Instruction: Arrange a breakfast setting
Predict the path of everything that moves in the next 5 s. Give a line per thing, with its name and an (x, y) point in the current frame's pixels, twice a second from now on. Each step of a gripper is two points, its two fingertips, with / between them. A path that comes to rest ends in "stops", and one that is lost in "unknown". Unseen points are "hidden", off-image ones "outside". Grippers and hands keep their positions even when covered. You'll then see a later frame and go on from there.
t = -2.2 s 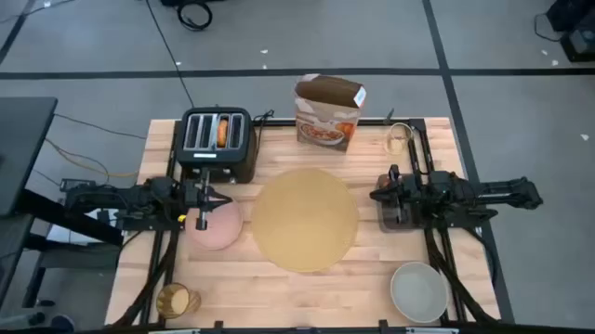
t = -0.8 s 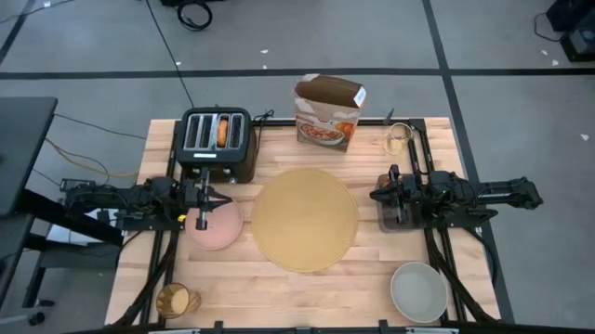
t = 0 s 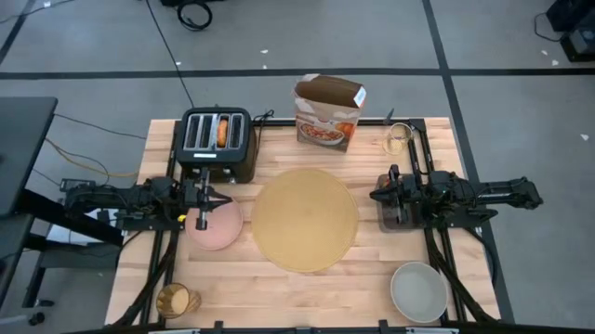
orange and white cereal box: (328, 112) (328, 112) (328, 112) (328, 112) (328, 112) (328, 112) (328, 112) (328, 112) (325, 112) (318, 112) (303, 119)
robot's left gripper: (233, 199)/(233, 201) (232, 196)/(232, 198) (225, 198)/(224, 200) (242, 187)/(241, 188) (285, 141)/(286, 146) (317, 94)/(318, 105) (326, 88)/(327, 100) (315, 100)/(315, 112) (313, 108)/(313, 109) (307, 108)/(307, 108) (292, 114)/(292, 114)
robot's right gripper: (369, 195)/(368, 194) (369, 196)/(368, 194) (369, 195)/(368, 194) (369, 195)/(368, 194) (369, 195)/(368, 194) (369, 195)/(368, 194) (369, 196)/(368, 194) (369, 195)/(368, 194) (369, 192)/(369, 190) (369, 187)/(369, 186) (382, 160)/(382, 159)

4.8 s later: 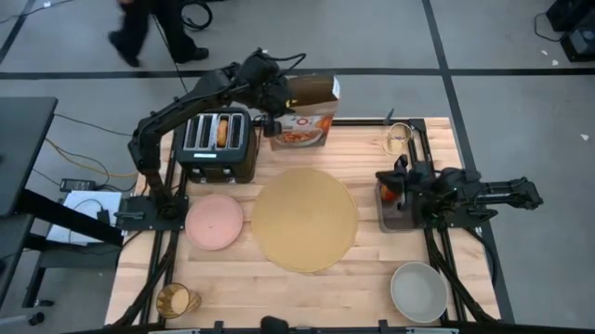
orange and white cereal box: (303, 112) (303, 129) stops
light grey bowl: (419, 292) (419, 292) (419, 292) (419, 292) (419, 292) (419, 292) (419, 292) (419, 292) (417, 293) (400, 286) (344, 243)
robot's left gripper: (294, 112)/(294, 112) (295, 124)/(295, 124) (295, 125)/(295, 127) (295, 118)/(295, 127) (296, 108)/(299, 121) (285, 157)/(285, 171) (250, 234)/(244, 250) (234, 286)/(225, 304) (234, 289)/(225, 307) (230, 286)/(221, 303) (225, 283)/(218, 301)
robot's right gripper: (376, 172)/(376, 171) (383, 168)/(383, 168) (367, 165)/(366, 164) (352, 172)/(352, 165) (356, 167)/(357, 159) (359, 233)/(358, 222) (363, 285)/(375, 279) (388, 304)/(403, 300) (388, 301)/(395, 298) (382, 310)/(382, 310) (329, 260)/(329, 260)

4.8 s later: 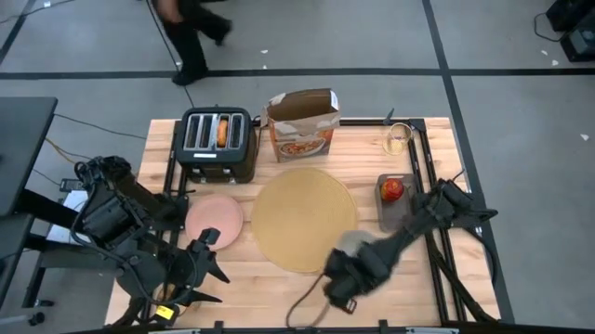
light grey bowl: (360, 257) (321, 221) (304, 210) stops
robot's left gripper: (228, 284)/(220, 302) (224, 277)/(219, 296) (228, 266)/(225, 284) (228, 265)/(225, 283) (228, 265)/(225, 284) (228, 265)/(225, 284) (227, 212)/(229, 229) (291, 124)/(297, 138) (304, 110)/(312, 124) (301, 122)/(306, 133) (298, 122)/(298, 122)
robot's right gripper: (350, 282)/(350, 282) (319, 229)/(319, 229) (320, 225)/(320, 225) (321, 230)/(318, 228) (324, 228)/(320, 225) (326, 226)/(322, 223) (338, 223)/(335, 217) (360, 164)/(362, 153) (360, 161)/(362, 150) (354, 162)/(356, 151) (368, 145)/(372, 132)

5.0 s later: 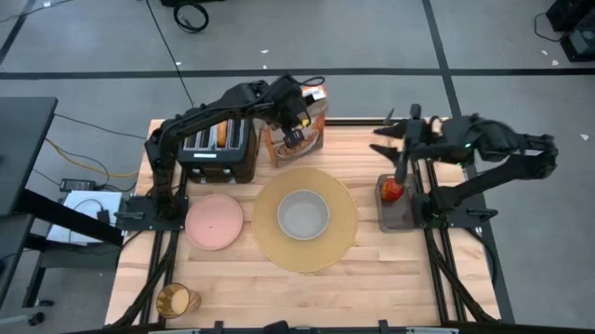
orange and white cereal box: (296, 124) (288, 108) (271, 103) (274, 115) (279, 118) (283, 118) (283, 117) (285, 118) (295, 129) (317, 154) (336, 169)
robot's left gripper: (298, 122)/(298, 122) (279, 107)/(279, 107) (249, 104)/(249, 104) (253, 120)/(253, 120) (258, 120)/(258, 120) (262, 117)/(262, 118) (261, 112)/(262, 117) (242, 84)/(244, 101) (206, 76)/(209, 92) (234, 86)/(238, 100) (248, 89)/(252, 103)
robot's right gripper: (368, 145)/(372, 132) (356, 148)/(360, 129) (324, 150)/(329, 133) (319, 150)/(314, 134) (322, 151)/(313, 132) (322, 147)/(312, 128) (323, 145)/(314, 129) (328, 149)/(318, 132) (348, 150)/(337, 133) (368, 167)/(358, 151) (384, 181)/(376, 166)

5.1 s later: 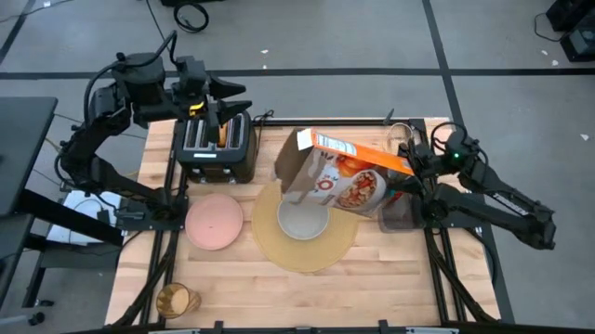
orange and white cereal box: (340, 173) (348, 180) (355, 188) (353, 189) (350, 190) stops
robot's left gripper: (248, 89)/(252, 102) (252, 88)/(257, 101) (258, 90)/(263, 103) (258, 90)/(263, 104) (253, 119)/(257, 132) (249, 129)/(254, 141) (239, 138)/(244, 149) stops
robot's right gripper: (388, 184)/(379, 169) (402, 193)/(395, 178) (400, 196)/(394, 181) (397, 195)/(392, 179) (391, 195)/(385, 178) (390, 194)/(384, 177) stops

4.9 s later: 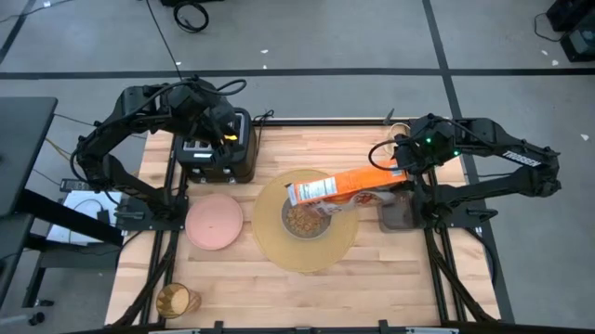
orange and white cereal box: (346, 189) (345, 194) (343, 191) (349, 188) (356, 184) (363, 179) (370, 174) (375, 160) (381, 146) (380, 141) (369, 146)
robot's left gripper: (239, 136)/(244, 148) (239, 135)/(244, 147) (239, 135)/(244, 147) (242, 123)/(246, 133) (249, 108)/(251, 118) (263, 106)/(264, 115) (292, 137)/(292, 148) (285, 112)/(283, 126) (290, 115)/(289, 136) (318, 129)/(320, 153) (336, 140)/(338, 161)
robot's right gripper: (389, 191)/(382, 173) (388, 194)/(380, 176) (386, 193)/(378, 174) (392, 193)/(386, 175) (397, 196)/(391, 179) (402, 199)/(395, 181) (418, 194)/(411, 175) (421, 187)/(414, 167) (427, 178)/(421, 157) (424, 175)/(418, 155) (406, 176)/(400, 157)

